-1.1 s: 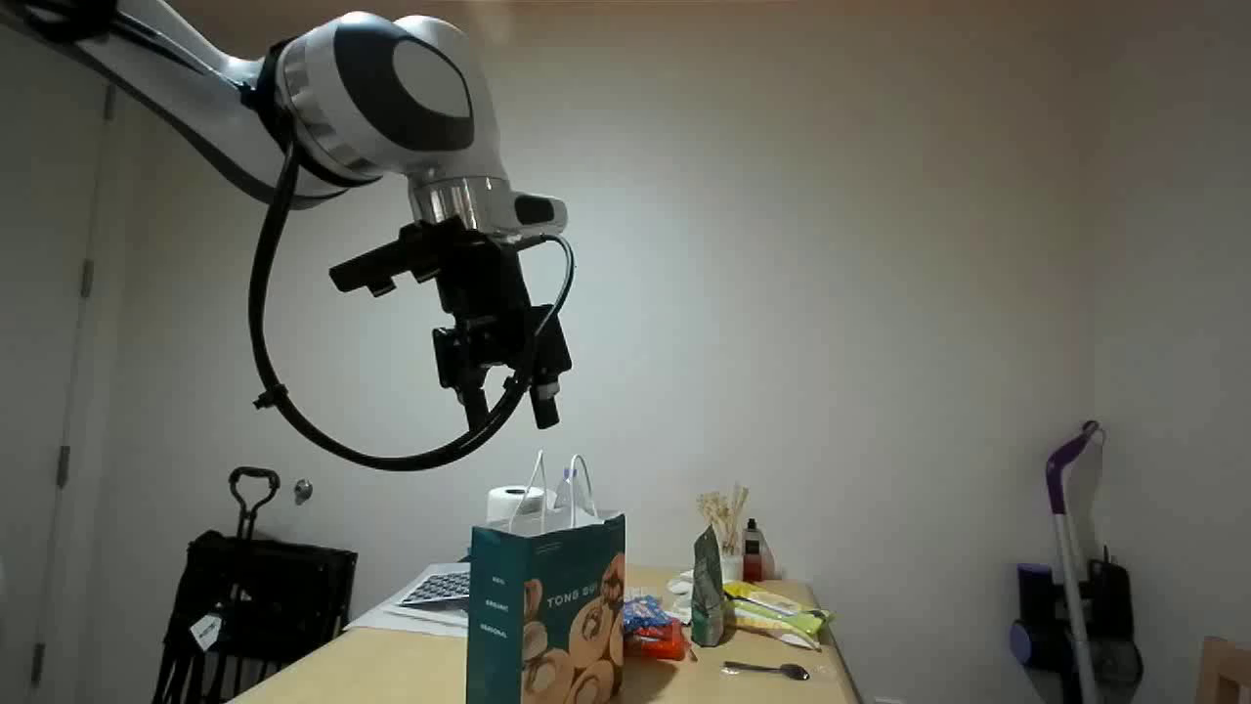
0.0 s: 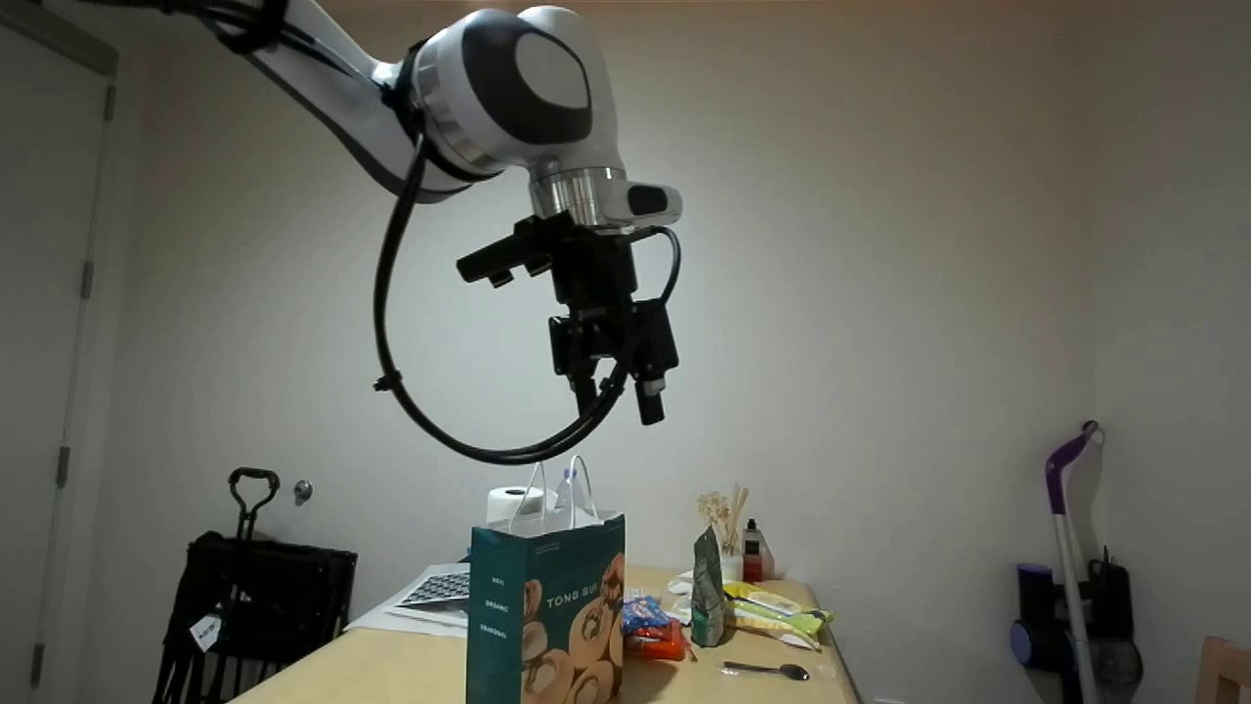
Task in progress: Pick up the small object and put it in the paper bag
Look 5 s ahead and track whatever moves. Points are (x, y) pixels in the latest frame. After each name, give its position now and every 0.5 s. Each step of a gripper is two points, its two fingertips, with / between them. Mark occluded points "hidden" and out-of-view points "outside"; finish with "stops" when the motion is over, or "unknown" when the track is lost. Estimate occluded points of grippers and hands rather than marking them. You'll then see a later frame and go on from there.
black robot gripper: (590, 422)/(653, 422) (597, 421)/(661, 423) (635, 457)/(714, 458) (659, 487)/(744, 483) (669, 597)/(761, 603) (674, 655)/(770, 667) outside outside outside outside outside

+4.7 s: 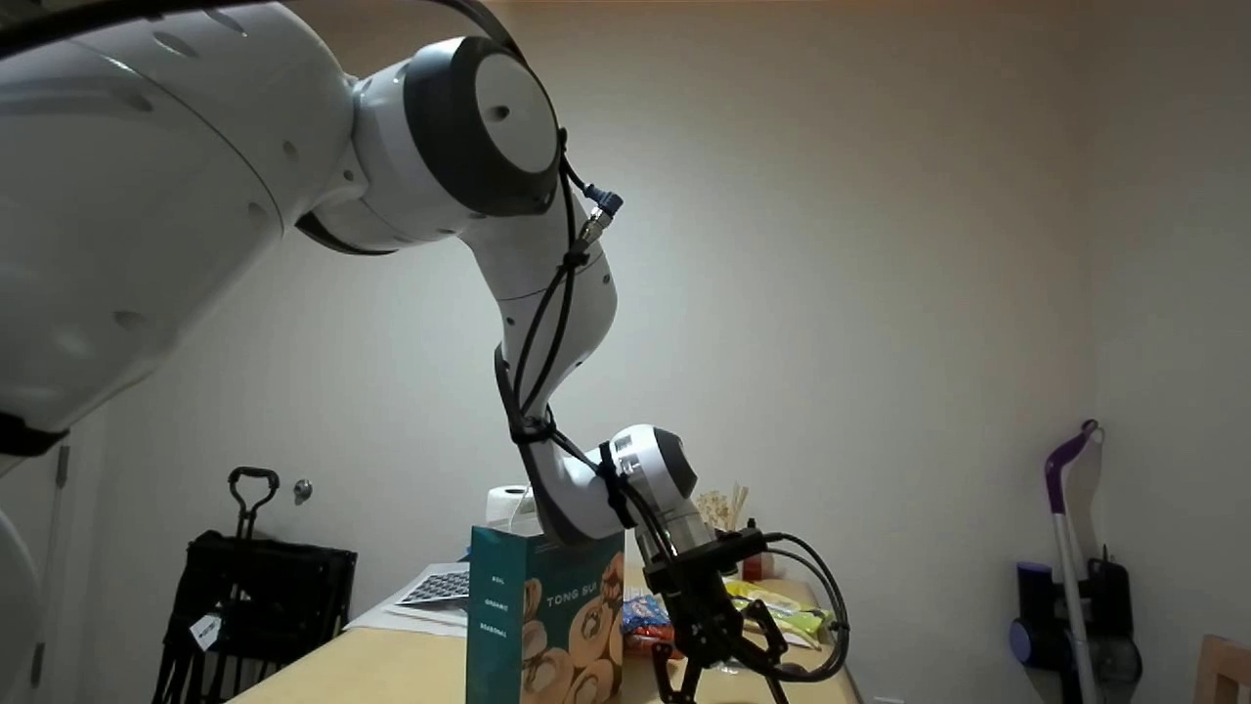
small green object: hidden hidden hidden hidden hidden hidden hidden (636, 510) (601, 481) (567, 452) (557, 447)
black robot gripper: outside outside outside outside outside outside outside (630, 514)/(639, 506) (596, 485)/(605, 476) (561, 456)/(571, 446) (551, 451)/(563, 440)

